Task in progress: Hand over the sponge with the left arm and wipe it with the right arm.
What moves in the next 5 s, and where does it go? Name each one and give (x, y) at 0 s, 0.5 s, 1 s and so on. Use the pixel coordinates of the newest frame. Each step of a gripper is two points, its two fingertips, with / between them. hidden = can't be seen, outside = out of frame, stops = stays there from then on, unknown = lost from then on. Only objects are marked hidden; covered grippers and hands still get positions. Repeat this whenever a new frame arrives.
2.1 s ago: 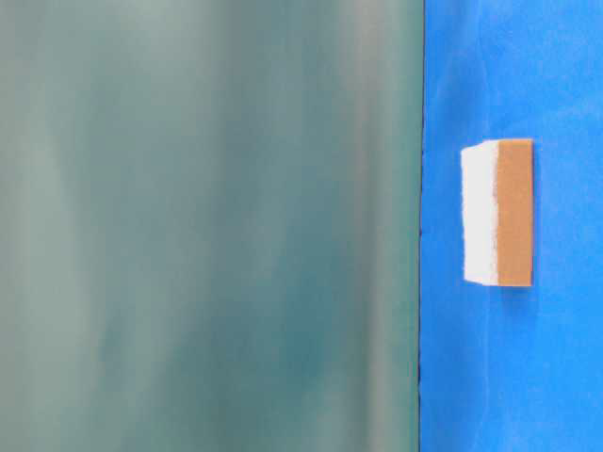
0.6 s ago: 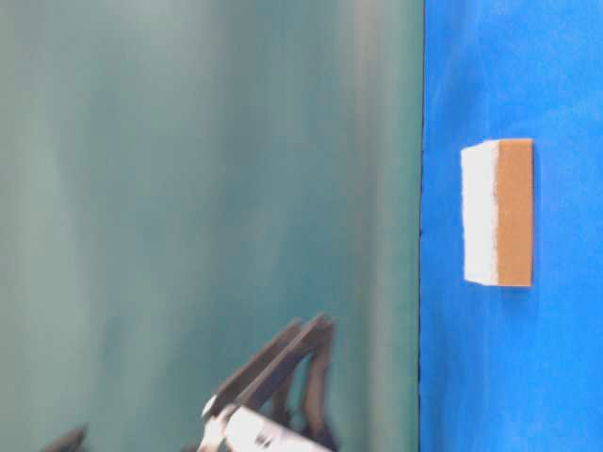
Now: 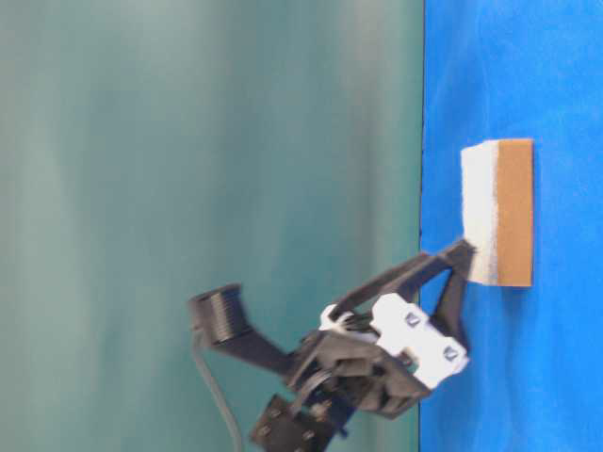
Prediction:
orange and white sponge: (497, 213) (497, 213) (489, 223) (403, 216) (382, 214) (383, 215) (385, 216) (389, 218) (399, 224) (402, 227) (402, 221)
left gripper: (470, 243)/(428, 254) (511, 234)/(474, 242) (501, 243)/(479, 246) (413, 244)/(399, 245) (393, 245)/(380, 245) (395, 247)/(382, 247) (396, 247)/(383, 247) (397, 248)/(384, 248) (401, 251)/(388, 251) (400, 255)/(384, 255) (326, 357)/(313, 351)
right gripper: outside outside outside outside outside (236, 40)/(226, 46) (303, 121)/(289, 128) (364, 187)/(346, 193) (404, 199)/(383, 200) (405, 199)/(392, 198) (408, 193)/(396, 193)

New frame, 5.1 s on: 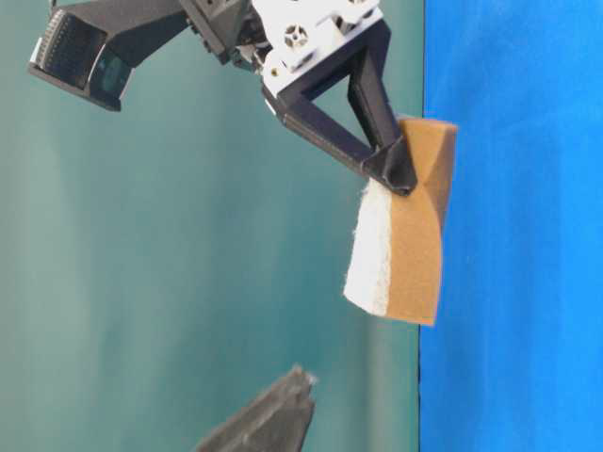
orange and white sponge: (402, 220) (482, 216) (582, 218) (547, 214) (540, 218) (578, 232) (589, 242) (538, 219) (522, 218) (591, 246) (592, 240)
left gripper: (312, 378)/(299, 370) (304, 389)/(288, 379) (305, 389)/(288, 379) (305, 390)/(288, 379) (305, 390)/(288, 379) (305, 390)/(288, 379) (306, 390)/(289, 379) (309, 391)/(292, 379) stops
right gripper: (409, 192)/(397, 192) (485, 186)/(470, 186) (589, 192)/(569, 191) (552, 193)/(536, 191) (551, 195)/(535, 193) (596, 200)/(580, 196) (592, 200)/(589, 196) (541, 199)/(525, 195) (534, 198)/(519, 193) (601, 191)/(595, 188) (595, 183)/(589, 181)

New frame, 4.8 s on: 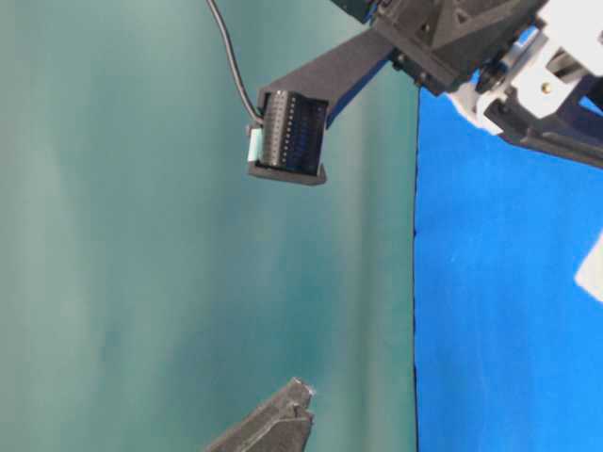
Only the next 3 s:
orange and white sponge: (600, 261) (577, 205) (571, 206) (566, 208) (563, 210) (572, 211) (572, 211)
left gripper: (313, 391)/(296, 379) (313, 391)/(296, 379) (325, 390)/(309, 379) (328, 390)/(312, 379) (328, 390)/(312, 379) (319, 393)/(303, 382) (296, 403)/(280, 392)
right gripper: (601, 183)/(601, 181) (582, 183)/(564, 182) (573, 184)/(555, 183) (571, 185)/(546, 183) (514, 180)/(487, 179) (402, 159)/(388, 163) (335, 127)/(324, 137)

